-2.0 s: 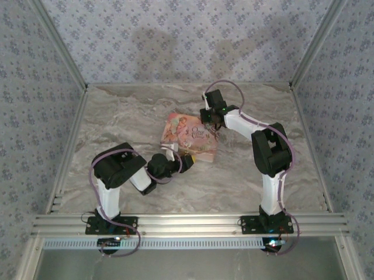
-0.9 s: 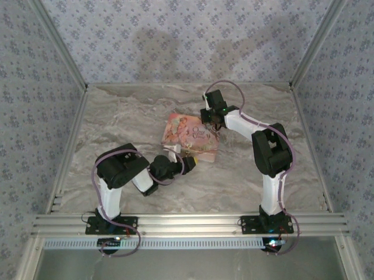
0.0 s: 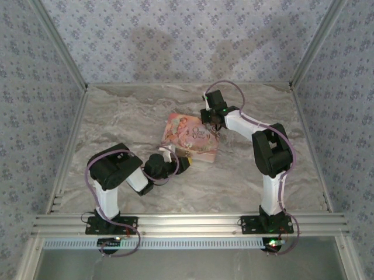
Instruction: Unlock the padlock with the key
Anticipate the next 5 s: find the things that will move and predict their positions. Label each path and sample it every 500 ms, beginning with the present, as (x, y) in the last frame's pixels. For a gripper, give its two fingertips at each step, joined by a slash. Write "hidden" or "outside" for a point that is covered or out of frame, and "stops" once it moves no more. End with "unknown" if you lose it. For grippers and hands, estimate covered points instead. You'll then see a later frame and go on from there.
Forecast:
pink illustrated box: (190, 137) (191, 137) (194, 136) (199, 135) (204, 133) (205, 131) (206, 130) stops
small blue padlock: (188, 157) (188, 157) (190, 156) (195, 155) (199, 153) (201, 150) (202, 148) (203, 146) (204, 144) stops
robot's left gripper: (188, 160)/(191, 159) (189, 159)/(190, 159) (190, 159)/(191, 158) (196, 156)/(197, 155) (200, 155)/(201, 154) (202, 151)/(202, 151) (202, 149)/(202, 148) (203, 148)/(203, 147) (204, 145)/(204, 144) stops
robot's right gripper: (206, 115)/(207, 115) (207, 114)/(207, 114) (208, 112)/(209, 112) (218, 125)/(218, 125) (221, 153)/(221, 153) (218, 157)/(218, 157) (219, 149)/(219, 150) (220, 154)/(220, 154) (220, 158)/(220, 159) (214, 159)/(214, 159) (210, 153)/(210, 153)

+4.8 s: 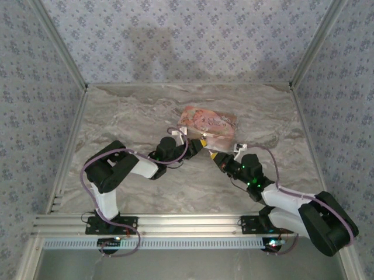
robot's right gripper: (212, 156)/(212, 156) (209, 152)/(209, 153) (208, 153)/(209, 153) (208, 151)/(208, 151) (210, 151)/(210, 151) (210, 154)/(210, 154) (209, 153)/(209, 153) (209, 151)/(209, 151) (209, 150)/(210, 150) (209, 148)/(209, 148) (209, 145)/(209, 146)

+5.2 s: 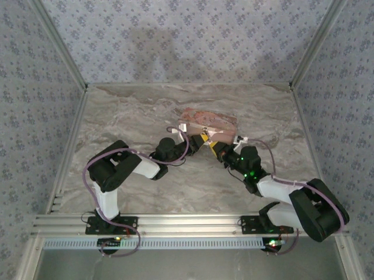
pink illustrated box: (208, 127) (208, 127) (207, 126) (205, 124) (202, 123) (202, 126) (203, 129) (204, 133) stops
small blue padlock: (206, 136) (206, 136) (206, 135) (205, 133) (202, 134) (202, 137) (202, 142) (203, 147) stops
small silver key: (209, 142) (208, 142) (208, 140) (206, 139) (204, 140) (204, 143) (204, 149) (205, 154) hidden hidden hidden
robot's left gripper: (207, 138)/(207, 138) (207, 138)/(207, 138) (207, 137)/(207, 137) (205, 135)/(205, 135) (203, 137)/(203, 137) (202, 143)/(202, 142) (203, 151)/(203, 150) stops
robot's right gripper: (211, 144)/(211, 144) (210, 145)/(210, 145) (208, 142)/(208, 143) (207, 140)/(207, 140) (204, 141)/(204, 141) (204, 146)/(204, 147) (217, 159)/(220, 161) (213, 165)/(219, 164) (204, 159)/(213, 156) (201, 156)/(210, 152) (200, 157)/(208, 153)

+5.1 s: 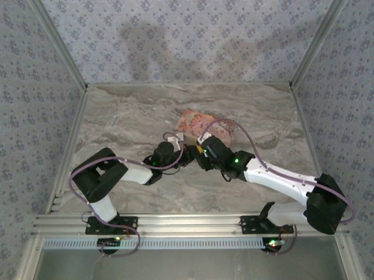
robot's left gripper: (201, 150)/(201, 150) (201, 149)/(202, 149) (202, 149)/(202, 149) (201, 149)/(201, 149) (198, 156)/(198, 155) (191, 162)/(195, 160) (176, 154)/(185, 152) (157, 142)/(169, 137) (166, 136)/(174, 133) (168, 136)/(175, 134) (169, 136)/(175, 134)
robot's right gripper: (200, 157)/(207, 153) (201, 159)/(209, 154) (200, 157)/(207, 153) (202, 155)/(203, 155) (202, 165)/(209, 162) (207, 165)/(213, 163) (214, 153)/(219, 152) (212, 148)/(221, 146) (209, 161)/(219, 158) (204, 165)/(214, 161) (197, 161)/(207, 157)

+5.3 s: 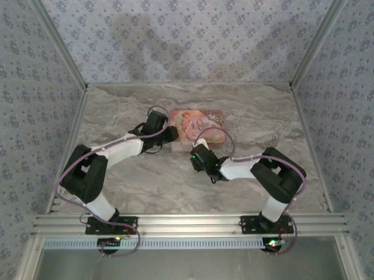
robot's left gripper: (169, 136)/(176, 134) (169, 136)/(175, 133) (169, 136)/(175, 134) (170, 136)/(176, 134) (170, 136)/(175, 133) (170, 136)/(175, 133) (163, 138)/(170, 134) (146, 151)/(155, 145) (132, 168)/(141, 159) stops
robot's right gripper: (196, 158)/(205, 155) (198, 157)/(199, 157) (201, 160)/(202, 160) (205, 161)/(206, 160) (201, 161)/(202, 160) (194, 157)/(194, 156) (189, 159)/(189, 159) (182, 170)/(182, 170) (166, 174)/(166, 174) (158, 169)/(161, 165) (170, 159)/(177, 152)

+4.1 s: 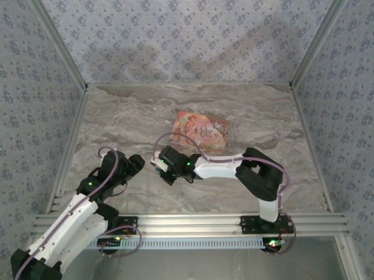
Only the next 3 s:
robot's left gripper: (132, 169)/(141, 160) (131, 169)/(141, 160) (132, 164)/(143, 156) (132, 148)/(149, 140) (111, 136)/(132, 133) (103, 142)/(123, 138) (106, 137)/(125, 135)
robot's right gripper: (163, 172)/(163, 172) (157, 168)/(161, 163) (176, 154)/(183, 148) (208, 140)/(227, 134) (247, 129)/(270, 132) (256, 136)/(277, 140) (253, 133)/(273, 135)

